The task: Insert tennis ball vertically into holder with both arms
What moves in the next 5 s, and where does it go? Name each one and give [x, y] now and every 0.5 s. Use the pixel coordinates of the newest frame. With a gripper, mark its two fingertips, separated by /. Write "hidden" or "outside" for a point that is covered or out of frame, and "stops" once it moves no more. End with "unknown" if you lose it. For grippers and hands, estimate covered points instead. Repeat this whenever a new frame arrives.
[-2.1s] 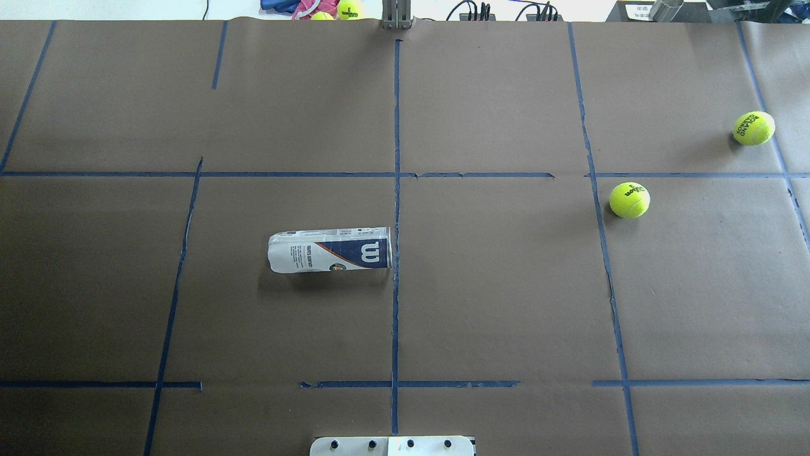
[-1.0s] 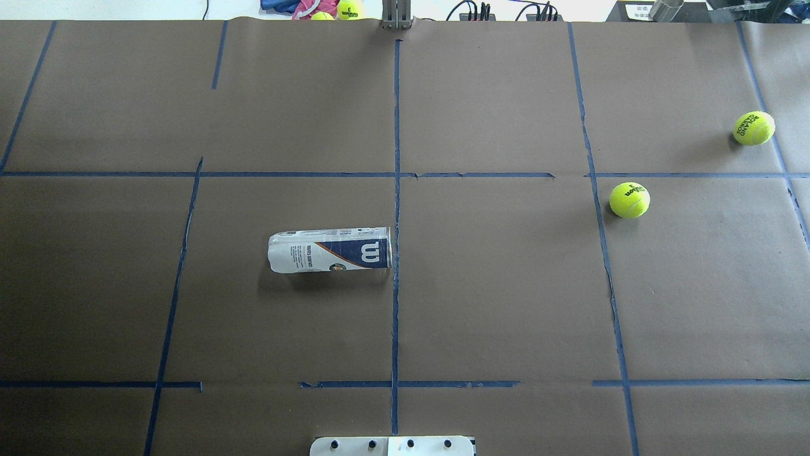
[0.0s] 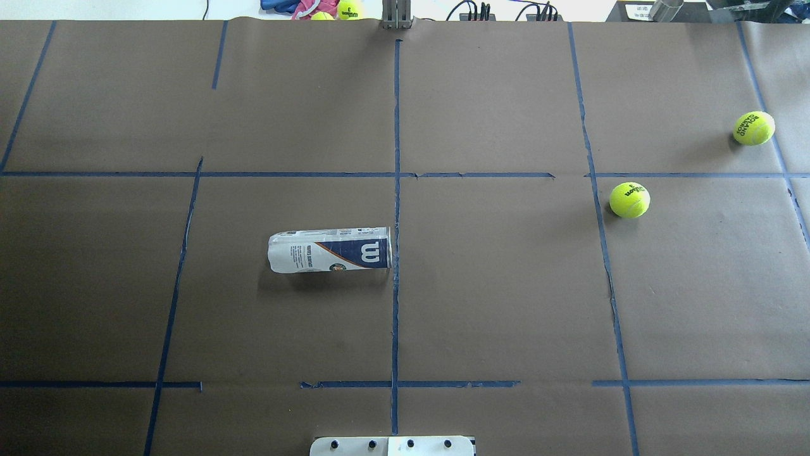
robot's left gripper: outside outside outside outside [108, 164]/[128, 199] [220, 177]/[239, 220] [285, 198]/[298, 245] [341, 202]/[351, 251] [366, 198]/[371, 247] [369, 216]/[371, 264] [369, 222]/[371, 269]

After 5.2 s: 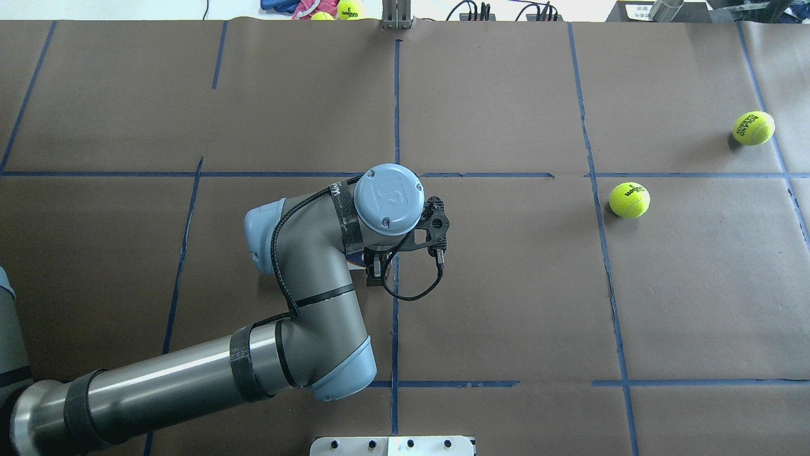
Wilson tennis ball can: [330, 250] [330, 250] [330, 250] [330, 250] [346, 239] [373, 222] [400, 198] [423, 172] [415, 184] [401, 202] [397, 214]
robot's left gripper: [368, 222]/[370, 269] [365, 226]/[366, 272] [365, 230]/[366, 275] [366, 228]/[367, 270] [374, 226]/[374, 262] [400, 196]/[402, 235] [431, 163]/[445, 205] [434, 133]/[459, 173] [419, 142]/[445, 180] [398, 168]/[425, 203] [395, 180]/[421, 215]
robot's right gripper: outside outside outside outside outside outside outside outside [769, 181]/[809, 169] [722, 179]/[764, 166] [697, 182]/[740, 169]

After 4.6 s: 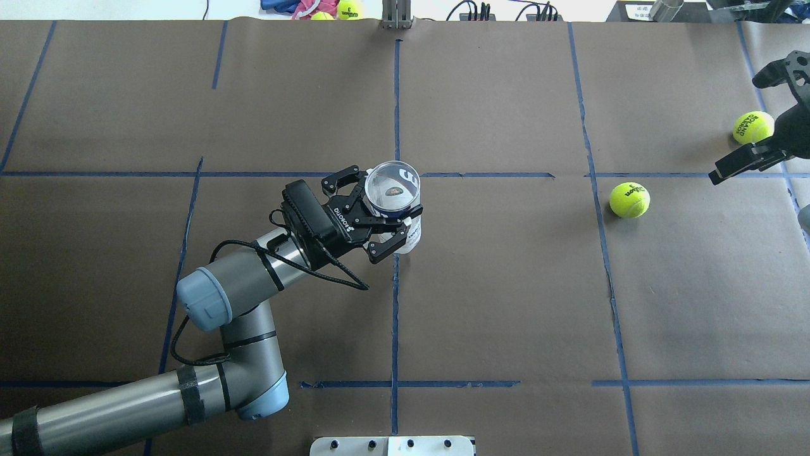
Wilson tennis ball can: [396, 208] [397, 217] [397, 223] stops
yellow tennis ball: [629, 200] [629, 200] [629, 200] [629, 200] [628, 199] [621, 195] [615, 191] [562, 174] [467, 165] [412, 180] [396, 194]
robot's left gripper: [395, 171]/[421, 206] [396, 185]/[422, 219] [398, 189]/[423, 223] stops
robot's right gripper: [713, 179]/[755, 167] [691, 184]/[734, 170] [665, 191]/[708, 177] [621, 198]/[665, 184] [611, 207]/[655, 192] [604, 210]/[647, 194] [606, 204]/[636, 193] [540, 176]/[573, 173] [436, 157]/[473, 167] [379, 173]/[419, 185] [369, 188]/[411, 199]

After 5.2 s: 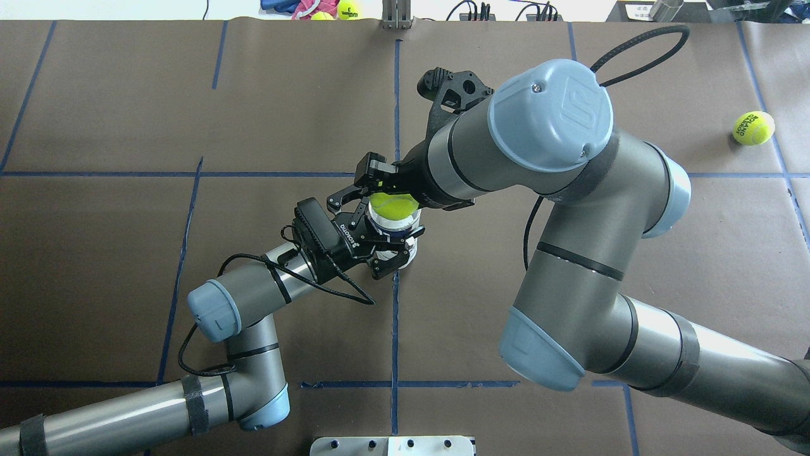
yellow tennis ball: [395, 198] [394, 217] stops
yellow tennis ball: [753, 128] [753, 128] [753, 128] [753, 128] [753, 128] [753, 128] [753, 128] [753, 128] [753, 128] [754, 128] [742, 114]
robot's right gripper: [366, 189]/[413, 201] [368, 188]/[425, 202] [442, 166]/[495, 178] [611, 142]/[661, 138] [727, 134]/[776, 120] [752, 128]/[798, 112] [741, 125]/[786, 109] [732, 141]/[775, 124] [733, 139]/[772, 122] [734, 133]/[771, 116] [728, 123]/[758, 109]

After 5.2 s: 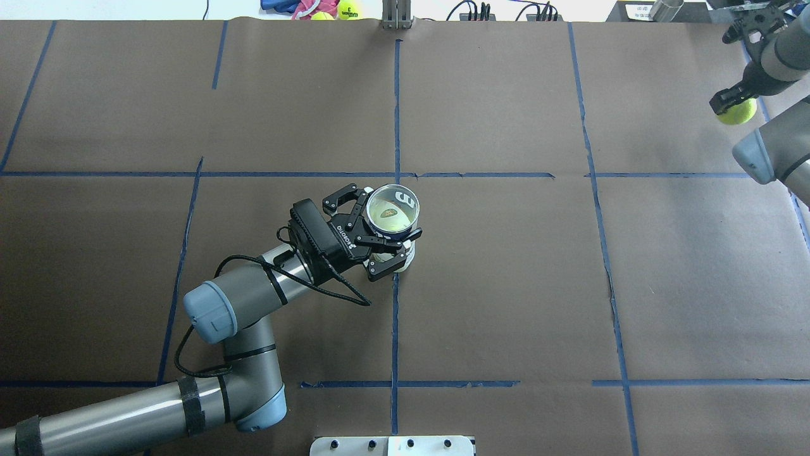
yellow tennis ball: [737, 108] [641, 108] [513, 145] [433, 177] [406, 194] [402, 198] [399, 217] [395, 225] stops
robot's left gripper: [390, 190]/[419, 229] [391, 189]/[420, 229] [390, 190]/[419, 230] [390, 191]/[419, 231] [391, 193]/[420, 233] [391, 194]/[420, 234] [391, 194]/[420, 234] [391, 192]/[421, 234] [399, 181]/[431, 227] [389, 156]/[426, 202] [335, 93]/[380, 126]
robot's right gripper: [718, 111]/[748, 98] [616, 101]/[648, 99] [489, 132]/[524, 144] [408, 166]/[445, 181] [386, 181]/[423, 195] [384, 178]/[423, 193] [381, 173]/[430, 193] [380, 170]/[434, 192] [419, 96]/[473, 126] [522, 37]/[572, 72] [581, 42]/[630, 71]

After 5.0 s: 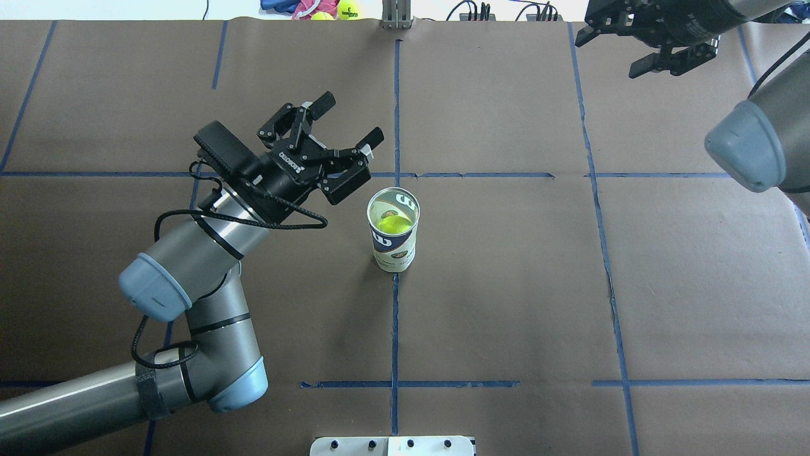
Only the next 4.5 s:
robot's left gripper: [336, 96]/[382, 129] [299, 72]/[347, 93] [216, 83]/[259, 98] [90, 77]/[134, 86] outside/[17, 119] outside outside outside outside outside
robot's right gripper: [579, 42]/[628, 71] [603, 43]/[652, 69] [649, 57]/[699, 75] [721, 92]/[772, 99] [785, 126]/outside outside outside outside outside outside

